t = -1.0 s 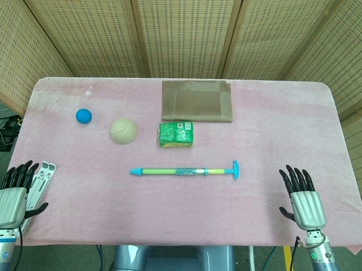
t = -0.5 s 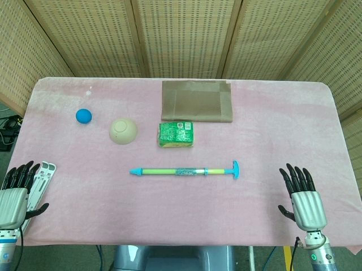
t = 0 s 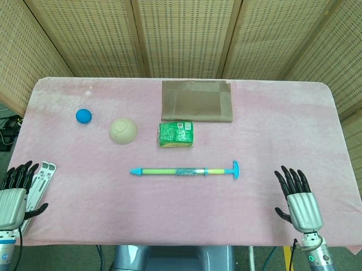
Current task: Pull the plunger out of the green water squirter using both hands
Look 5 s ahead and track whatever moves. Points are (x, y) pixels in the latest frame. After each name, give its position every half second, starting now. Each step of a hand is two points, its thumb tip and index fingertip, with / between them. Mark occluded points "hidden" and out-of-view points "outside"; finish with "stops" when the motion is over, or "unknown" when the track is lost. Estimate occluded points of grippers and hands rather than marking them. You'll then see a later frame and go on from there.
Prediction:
green and blue water squirter: (185, 171) (185, 171) (185, 171) (185, 171) (185, 173) (184, 180) (183, 177) (184, 171) (184, 167) (182, 165) (179, 166)
left hand: (48, 203)/(38, 164) (46, 203)/(35, 163) (45, 202)/(34, 162) (45, 201)/(33, 161) (45, 201)/(34, 162) (47, 202)/(37, 162) (55, 199)/(46, 159) (72, 191)/(65, 156) (89, 187)/(88, 167) (108, 182)/(107, 160) (123, 180)/(123, 159)
right hand: (275, 208)/(275, 171) (248, 202)/(243, 179) (232, 187)/(228, 169) (226, 178)/(224, 164) (228, 176)/(226, 166) (229, 175)/(227, 168) (231, 171)/(229, 162) (233, 167)/(232, 156) (233, 164)/(232, 152) (230, 164)/(230, 152) (228, 165)/(228, 153)

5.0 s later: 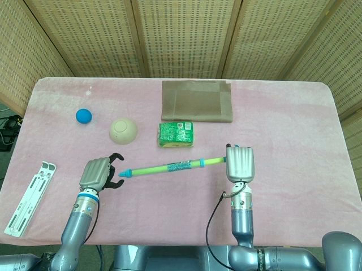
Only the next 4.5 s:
green and blue water squirter: (179, 166) (174, 168) (173, 168) (173, 168) (170, 167) (167, 166) (170, 166) (174, 170) (181, 191) (183, 195)
left hand: (123, 180)/(123, 159) (129, 178)/(131, 163) (130, 176)/(132, 166) (124, 177)/(127, 168) (107, 176)/(109, 166) (92, 174)/(94, 164) (92, 175)/(95, 165) (92, 177)/(94, 163) (91, 187)/(92, 154) (78, 192)/(75, 155)
right hand: (228, 165)/(228, 153) (224, 168)/(224, 156) (225, 170)/(224, 157) (231, 169)/(231, 156) (245, 168)/(245, 156) (253, 167)/(255, 155) (258, 166)/(260, 154) (264, 166)/(266, 152) (268, 172)/(270, 148) (265, 181)/(266, 146)

